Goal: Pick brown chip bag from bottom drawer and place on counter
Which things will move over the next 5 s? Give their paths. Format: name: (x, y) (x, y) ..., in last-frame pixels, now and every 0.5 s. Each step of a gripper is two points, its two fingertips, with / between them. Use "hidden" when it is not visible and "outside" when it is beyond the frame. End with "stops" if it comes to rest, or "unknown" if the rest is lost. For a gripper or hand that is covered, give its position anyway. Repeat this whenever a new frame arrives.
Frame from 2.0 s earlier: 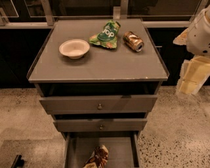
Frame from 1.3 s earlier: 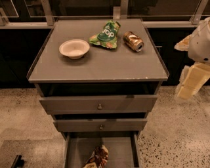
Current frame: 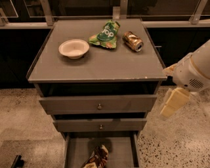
robot gripper: (162, 71)/(162, 118) (148, 94)/(143, 137) (140, 105)/(133, 146) (135, 111)/(127, 150) (135, 117)/(124, 157) (135, 123)/(123, 159) (135, 125)/(122, 160) (131, 128)/(119, 165) (123, 133)/(112, 167) (117, 137)/(109, 167) (115, 137)/(107, 167)

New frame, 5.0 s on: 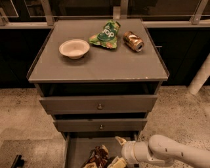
robot gripper: (115, 137)/(107, 167) (112, 138)/(104, 167) (109, 141)/(101, 167) (105, 143)/(98, 167) (100, 146)/(94, 167) (100, 150)/(93, 167) (100, 153)/(94, 167) (100, 153)/(93, 167) (99, 154)/(92, 167) (97, 155)/(91, 167) (95, 158)/(90, 167)

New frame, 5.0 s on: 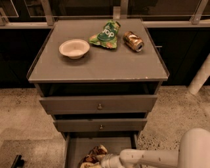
brown chip bag: (94, 160) (94, 161) (95, 162) (99, 163) (107, 164) (106, 161) (105, 154) (105, 149) (106, 143) (105, 142) (103, 138)
robot gripper: (95, 158)/(90, 167) (93, 162)/(91, 167) (94, 163)/(93, 166) (99, 162)/(98, 166) (109, 161)/(108, 164) (108, 158)/(108, 162) (107, 151)/(106, 155) (108, 144)/(107, 147) (109, 137)/(108, 140) (108, 136)/(107, 139) (106, 132)/(105, 136)

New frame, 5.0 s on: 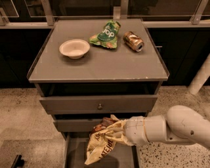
brown chip bag: (103, 138) (99, 131) (97, 126) (98, 118) (102, 99) (102, 80) (100, 74) (101, 56) (105, 45) (108, 43) (110, 42)
robot gripper: (106, 132)/(105, 136) (103, 123)/(101, 128) (101, 116)/(100, 121) (100, 106)/(99, 111) (103, 86)/(102, 92) (103, 62)/(102, 67) (100, 55)/(99, 61) (100, 37)/(100, 42) (106, 26)/(106, 31) (109, 26)/(109, 32) (110, 26)/(111, 31)

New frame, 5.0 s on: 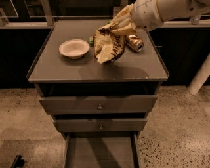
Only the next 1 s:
brown chip bag: (110, 42) (110, 45) (112, 55)
robot gripper: (110, 26)/(111, 31) (109, 24)/(111, 34) (108, 17)/(112, 43)

